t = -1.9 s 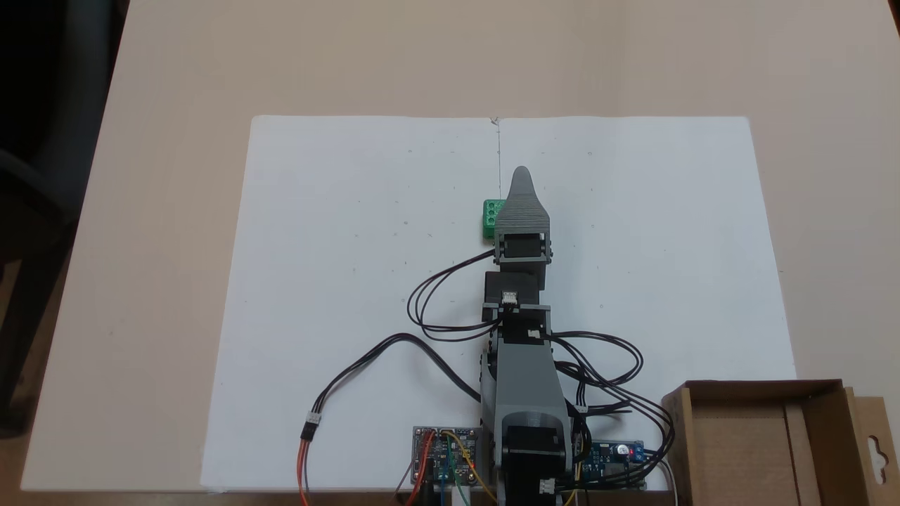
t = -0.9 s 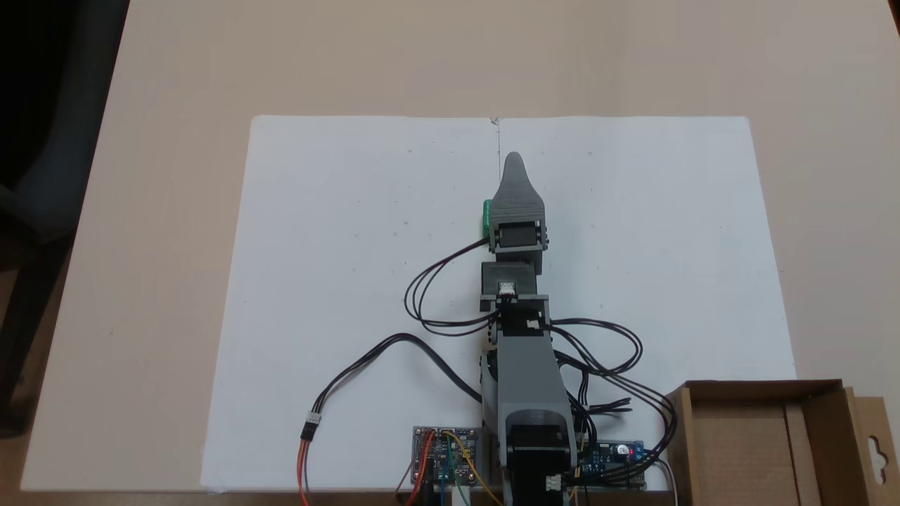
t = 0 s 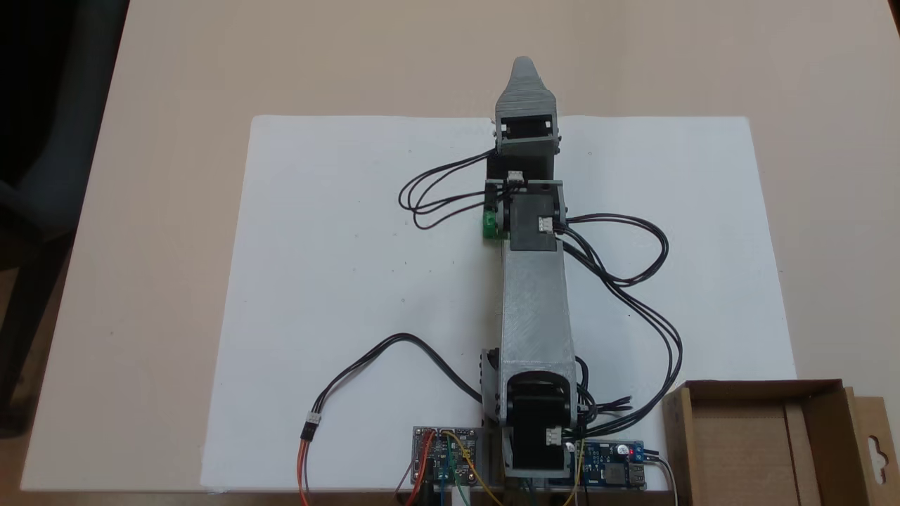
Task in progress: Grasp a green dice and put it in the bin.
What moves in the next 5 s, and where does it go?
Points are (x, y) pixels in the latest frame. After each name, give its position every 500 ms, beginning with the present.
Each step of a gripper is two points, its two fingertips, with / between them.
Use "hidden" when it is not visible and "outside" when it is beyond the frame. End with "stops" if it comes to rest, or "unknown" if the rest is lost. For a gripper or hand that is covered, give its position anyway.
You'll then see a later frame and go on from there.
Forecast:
gripper: (529, 40)/(518, 83) (529, 60)/(519, 118) (518, 151)/(517, 204) (515, 160)/(514, 211) (512, 153)/(511, 202) (495, 160)/(501, 207) (493, 170)/(500, 215) (486, 170)/(494, 215) (481, 172)/(489, 215) (488, 184)/(493, 215) (488, 196)/(491, 219)

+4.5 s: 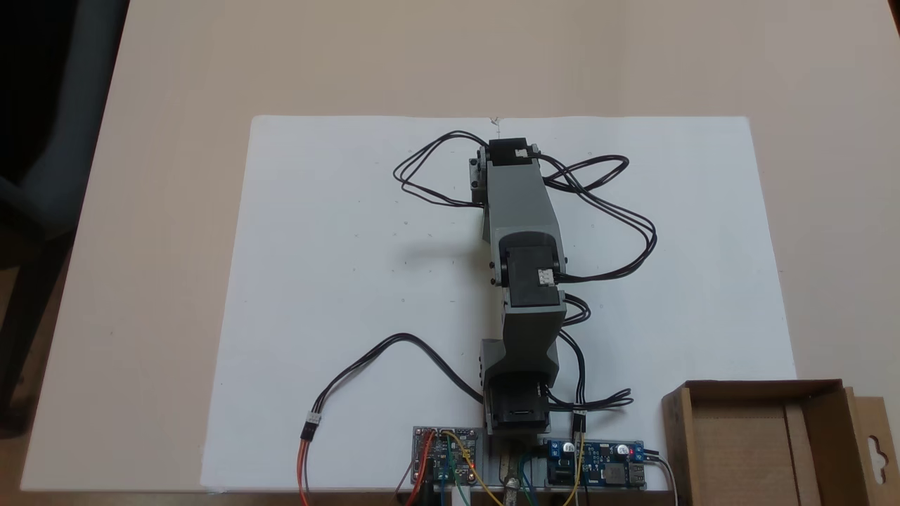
green dice: (499, 219) hidden hidden hidden hidden hidden hidden hidden (735, 428) stops
gripper: (488, 184)/(493, 215) (488, 196)/(491, 219) (488, 201)/(492, 223) (541, 140)/(540, 165) (713, 225)/(689, 240) (812, 362)/(777, 355) (822, 436)/(788, 416) (863, 444)/(815, 419) (846, 222)/(790, 244) (642, 53)/(618, 110) (527, 43)/(522, 98)

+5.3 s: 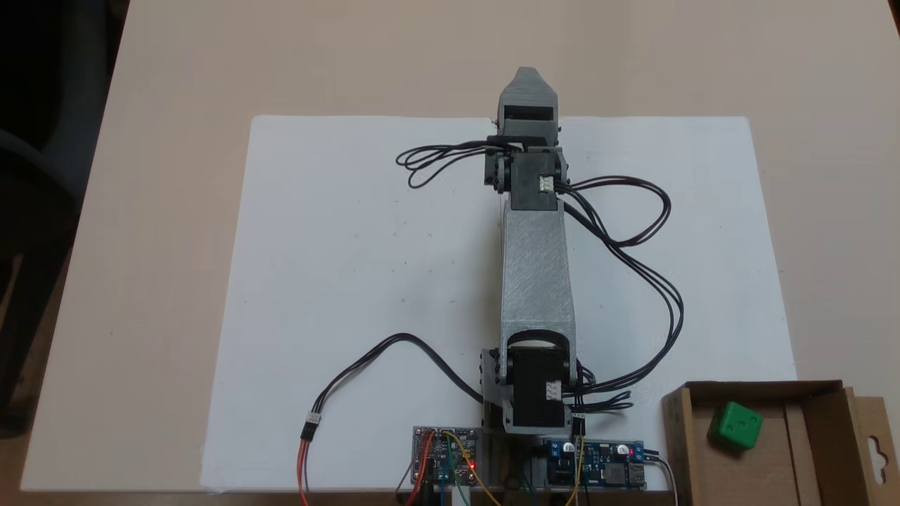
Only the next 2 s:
gripper: (518, 50)/(514, 102) (533, 95)/(526, 139) (532, 111)/(525, 145) (530, 140)/(523, 168) (532, 162)/(526, 182)

